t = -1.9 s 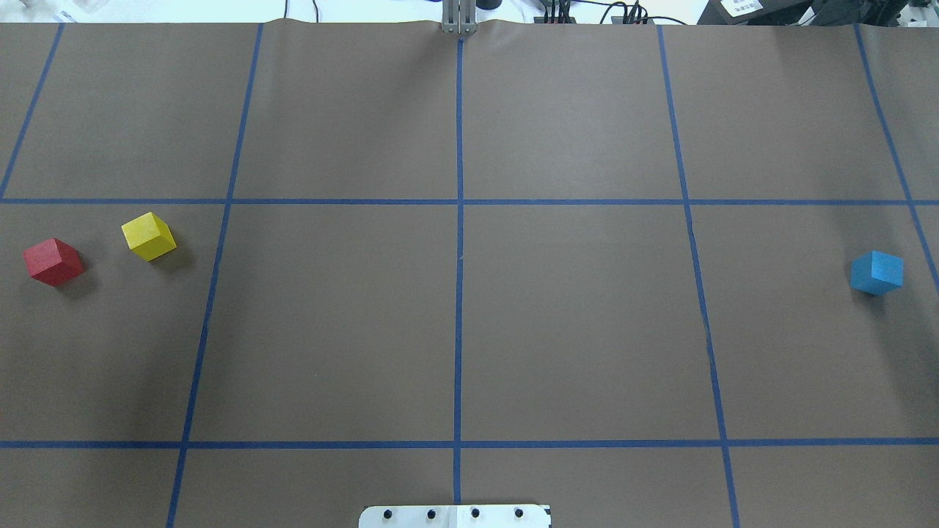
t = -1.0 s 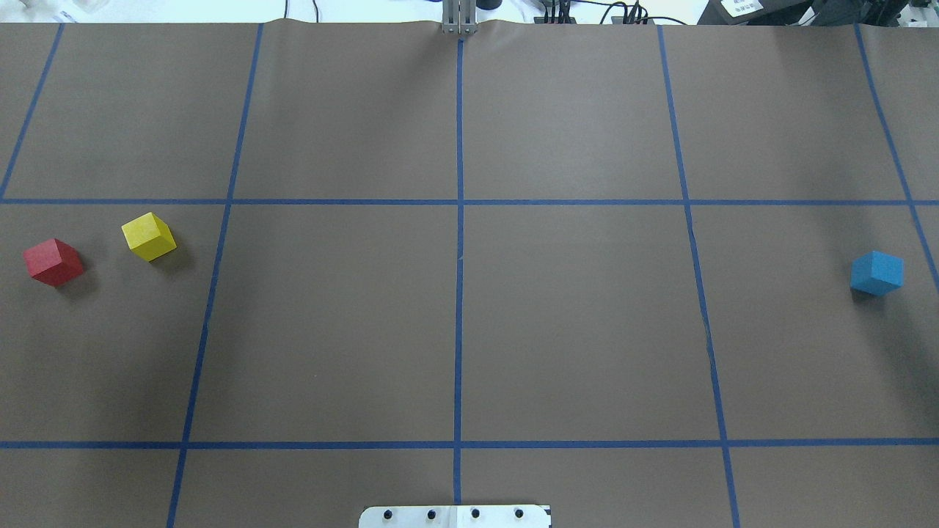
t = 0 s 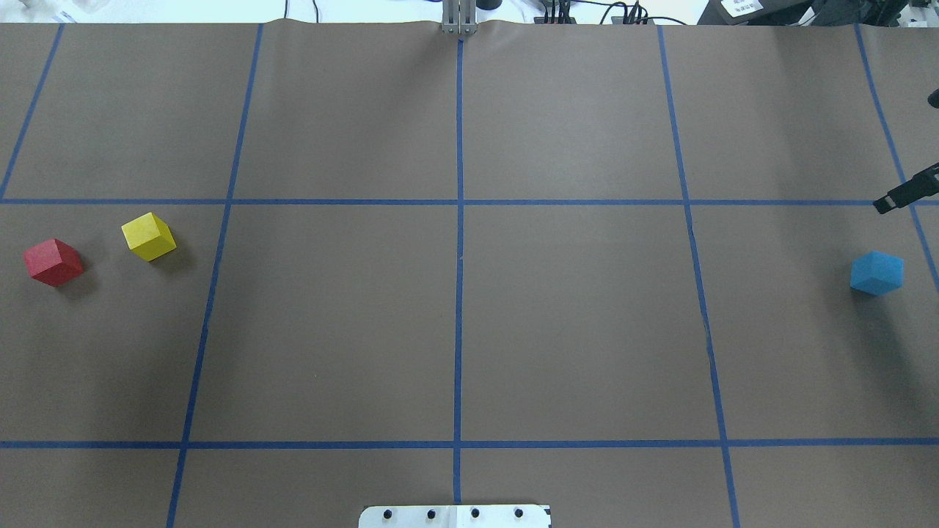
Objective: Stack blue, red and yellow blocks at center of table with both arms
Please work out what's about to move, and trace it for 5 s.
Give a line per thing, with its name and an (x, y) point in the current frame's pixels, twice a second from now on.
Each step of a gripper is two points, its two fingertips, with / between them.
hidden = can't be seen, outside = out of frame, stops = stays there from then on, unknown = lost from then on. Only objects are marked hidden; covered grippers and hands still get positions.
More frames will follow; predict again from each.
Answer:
blue block: (877, 273) (877, 273) (877, 273) (877, 273) (877, 273) (876, 271) (875, 264) (844, 191) (729, 194) (602, 209) (487, 226)
robot's right gripper: (870, 218)/(907, 196) (855, 251)/(886, 224) (868, 271)/(893, 238) (863, 278)/(886, 244) (866, 287)/(888, 252) (869, 288)/(888, 258) (873, 275)/(886, 256) (844, 203)/(864, 187) (681, 178)/(712, 171) (515, 206)/(547, 206) (470, 227)/(502, 227)

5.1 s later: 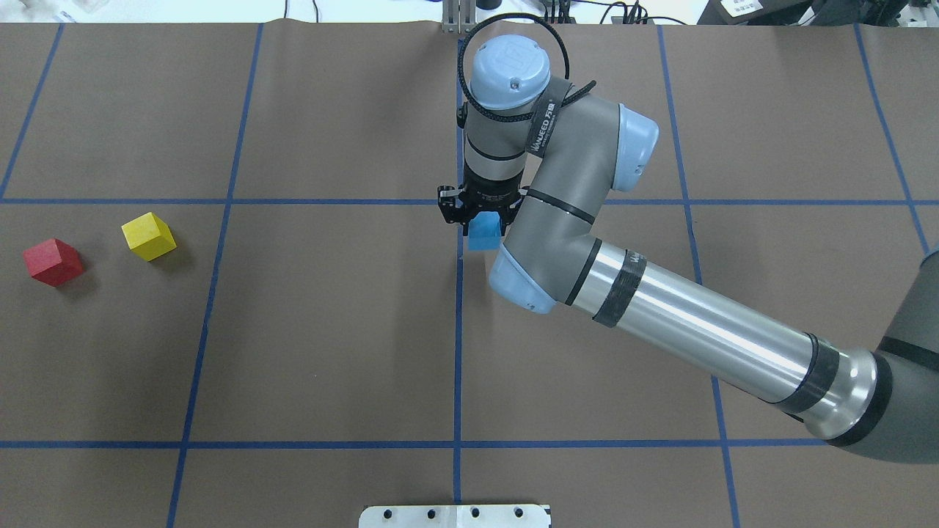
blue block: (484, 230) (473, 246) (469, 251) (465, 255) stops
robot's left gripper: outside outside outside outside outside outside outside outside/(42, 241) (5, 254)/(63, 240) (15, 262)/(72, 249) (32, 272)/(75, 262)
robot's right gripper: (468, 231)/(500, 230) (457, 247)/(488, 246) (454, 251)/(485, 249) (450, 255)/(481, 253) (438, 253)/(488, 251) (441, 221)/(496, 222) (527, 150)/(584, 154) (629, 136)/(683, 132) (651, 137)/(704, 130) stops

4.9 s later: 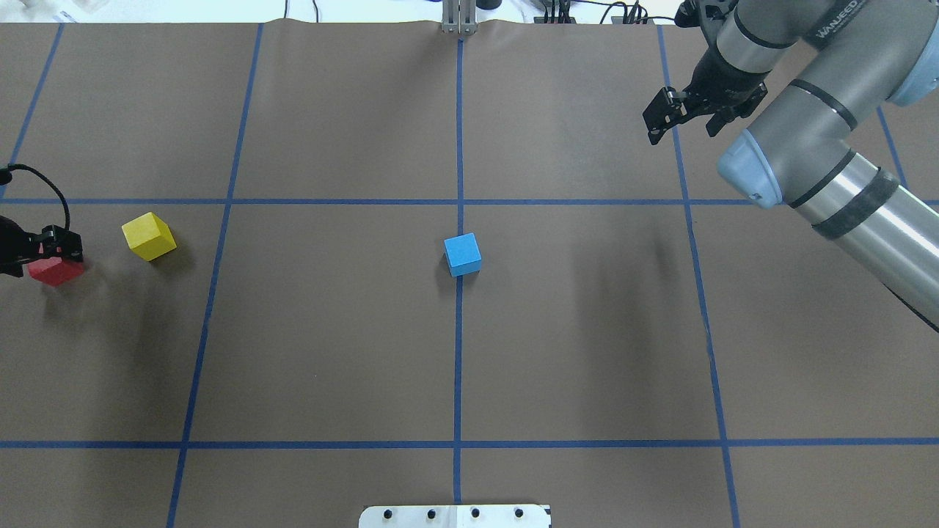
red block: (54, 263) (52, 264) (147, 234) (252, 202) (386, 214) (446, 224) (459, 232) (462, 240) stops
robot's left gripper: (27, 271)/(76, 260) (38, 271)/(72, 263) (36, 208)/(77, 206) (216, 191)/(256, 188) (371, 222)/(407, 217) (434, 230)/(466, 224) (445, 243)/(476, 237) (446, 250)/(477, 244) (446, 254)/(482, 247) (437, 251)/(491, 241) (388, 185)/(448, 174)

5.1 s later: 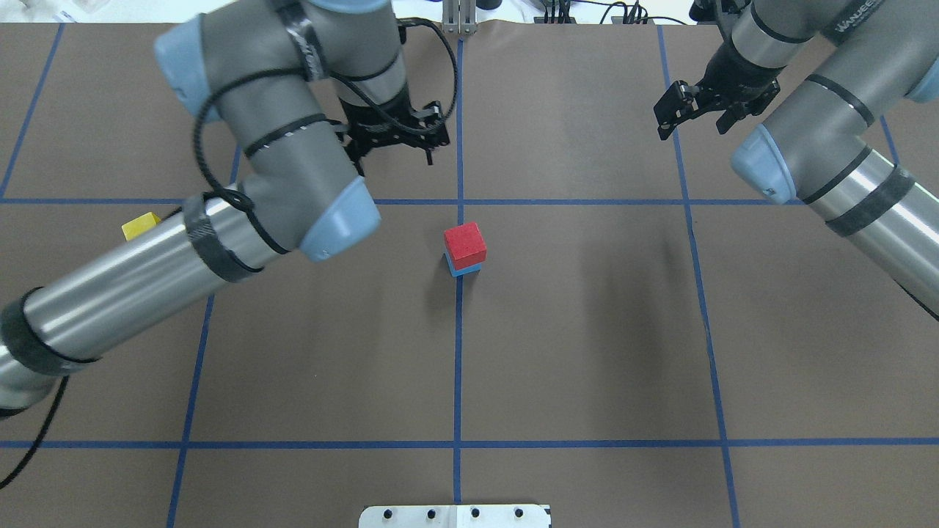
yellow block: (148, 236) (148, 236) (148, 236) (148, 236) (148, 236) (148, 236) (148, 236) (149, 237) (148, 238) (145, 235) (138, 221)
robot's left gripper: (364, 173)/(425, 163) (161, 149)/(227, 152) (97, 193)/(159, 189) (109, 205)/(166, 193) (106, 221)/(163, 210) (121, 238)/(177, 225) (126, 247)/(182, 234) (123, 249)/(179, 236) (120, 251)/(172, 239) (121, 246)/(167, 235) (123, 229)/(157, 221)

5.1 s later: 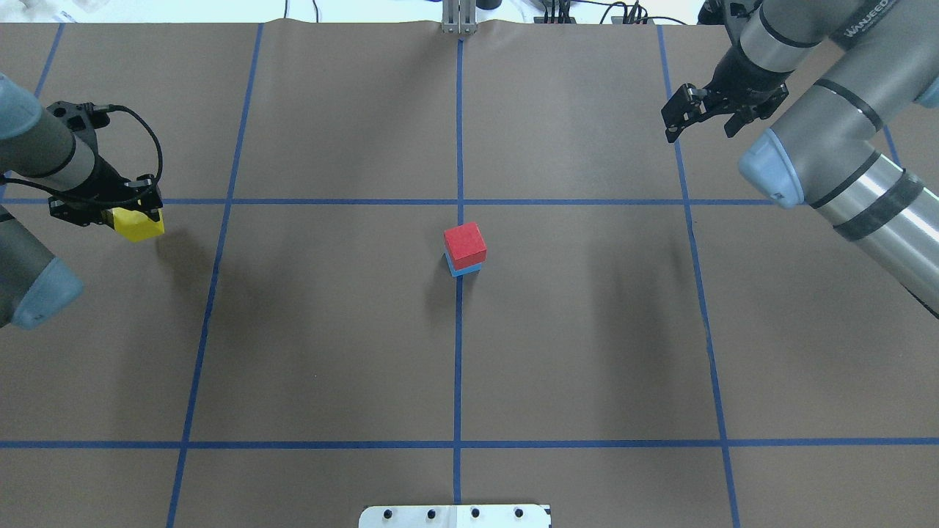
yellow block: (136, 219) (147, 184) (270, 170) (411, 209) (449, 222) (462, 224) stops
robot's left gripper: (121, 224)/(154, 216) (118, 179)/(156, 175) (250, 173)/(292, 168) (389, 215)/(428, 208) (430, 227)/(466, 220) (444, 228)/(478, 220) (448, 232)/(481, 222) (448, 237)/(481, 228) (446, 238)/(480, 229) (439, 235)/(497, 219) (386, 208)/(454, 198)
robot's right gripper: (670, 138)/(724, 133) (669, 137)/(723, 132) (696, 130)/(751, 126) (788, 111)/(843, 106) (929, 107)/outside outside outside outside outside outside outside

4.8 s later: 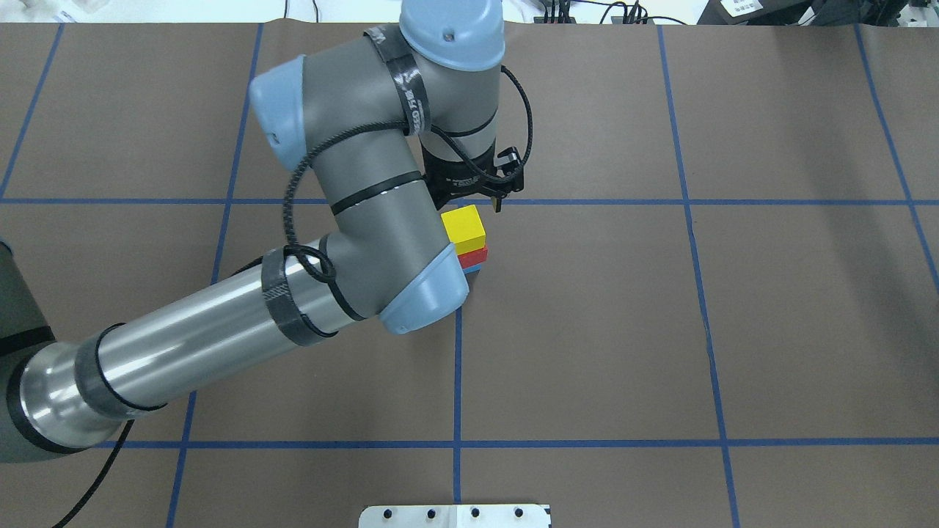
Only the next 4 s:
robot's left gripper: (427, 224)/(490, 208) (275, 158)/(346, 160) (33, 105)/(100, 121) outside outside outside outside outside outside

